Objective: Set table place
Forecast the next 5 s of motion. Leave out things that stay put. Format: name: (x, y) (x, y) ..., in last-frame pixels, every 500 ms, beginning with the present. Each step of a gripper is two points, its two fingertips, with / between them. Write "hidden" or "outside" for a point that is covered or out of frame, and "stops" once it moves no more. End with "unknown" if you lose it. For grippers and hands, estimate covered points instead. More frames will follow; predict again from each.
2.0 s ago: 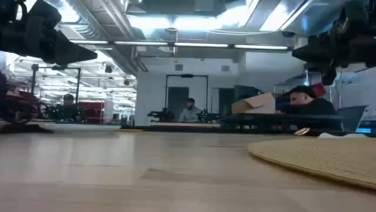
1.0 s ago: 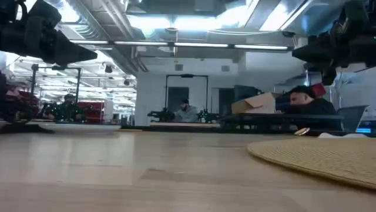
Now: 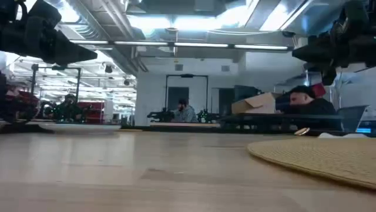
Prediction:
left gripper: (97, 57)/(96, 55) (97, 57)/(96, 55) (97, 57)/(96, 55) (97, 57)/(96, 55) (97, 57)/(96, 55) (99, 66)/(99, 64) (115, 58)/(115, 57) (149, 63)/(150, 61) (188, 72)/(189, 70) (226, 81)/(228, 79) (226, 116)/(231, 108)

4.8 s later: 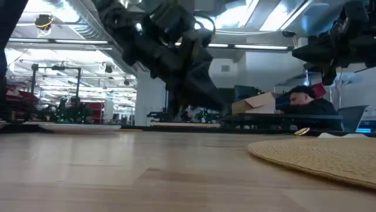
left gripper: (223, 114)/(226, 109) (229, 118)/(239, 105) (240, 131)/(250, 118) (244, 138)/(255, 127) (247, 139)/(258, 127) (253, 138)/(265, 126) (254, 142)/(266, 130) (251, 143)/(263, 133) (251, 144)/(262, 134) (257, 142)/(268, 131) (261, 141)/(269, 132)

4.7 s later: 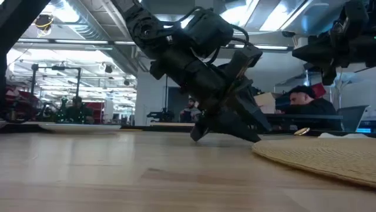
left gripper: (260, 141)/(270, 130) (262, 140)/(269, 133) (264, 140)/(267, 137) (229, 138)/(232, 136) (245, 131)/(254, 122) (256, 136)/(267, 125) (258, 138)/(269, 127) (257, 140)/(267, 130) (271, 124)/(282, 113) (271, 125)/(282, 114) (258, 143)/(270, 135)

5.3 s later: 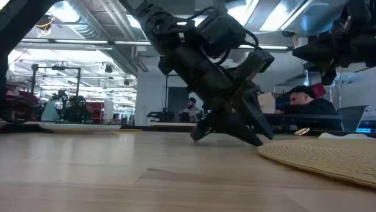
round woven straw placemat: (340, 157) (341, 157) (339, 156) (336, 154) (317, 149) (299, 142) (283, 132) (269, 130) (250, 131) (233, 132) (233, 132)
left gripper: (261, 145)/(272, 138) (264, 145)/(274, 138) (269, 145)/(277, 141) (276, 145)/(279, 145) (254, 126)/(257, 126) (240, 103)/(243, 103) (236, 72)/(239, 72) (220, 67)/(223, 66) (200, 70)/(202, 70) (187, 74)/(189, 74) (187, 74)/(189, 74)
right gripper: (292, 54)/(293, 52) (293, 53)/(294, 51) (293, 52)/(294, 51) (293, 52)/(294, 51) (295, 50)/(296, 48) (296, 49)/(297, 47) (297, 49)/(297, 48) (301, 70)/(302, 68) (310, 88)/(311, 87) (328, 100)/(330, 99) (352, 138)/(354, 138)

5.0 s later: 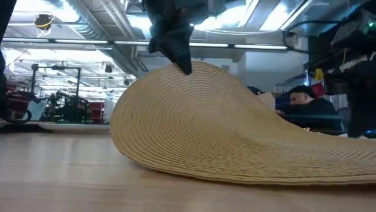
round woven straw placemat: (233, 132) (224, 134) (204, 135) (186, 135) (183, 137) (188, 137) (187, 137) (188, 139) (198, 148) stops
left gripper: (187, 74)/(189, 74) (180, 75)/(182, 75) (162, 81)/(164, 81) (147, 89)/(149, 89) (145, 104)/(146, 104) (154, 104)/(156, 104) (154, 105)/(156, 105) (154, 105)/(156, 105) (154, 105)/(156, 105) (145, 102)/(146, 102) (142, 95)/(143, 95)
right gripper: (352, 138)/(354, 138) (354, 141)/(356, 141) (352, 141)/(355, 141) (351, 141)/(354, 141) (350, 141)/(354, 141) (350, 141)/(354, 141) (350, 141)/(354, 141) (350, 141)/(353, 141) (348, 141)/(352, 141) (343, 141)/(346, 140) (337, 132)/(340, 131)

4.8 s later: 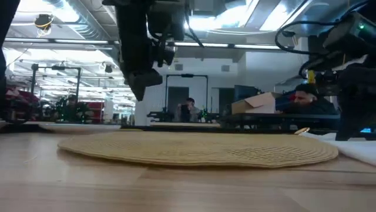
white cloth napkin: (350, 145) (350, 145) (350, 145) (350, 145) (350, 145) (350, 145) (350, 145) (350, 145) (351, 141) (347, 121) (344, 101)
left gripper: (139, 100)/(140, 100) (146, 88)/(148, 88) (153, 82)/(156, 82) (155, 83)/(158, 82) (156, 83)/(159, 82) (155, 84)/(158, 83) stops
right gripper: (339, 141)/(342, 140) (334, 118)/(337, 117) (344, 107)/(347, 106) (346, 123)/(350, 122) (350, 134)/(351, 133) (356, 139)/(348, 137) (361, 143)/(346, 140) (362, 146)/(350, 142) (354, 138)/(352, 137) (346, 102)/(344, 101) (338, 66)/(336, 65)

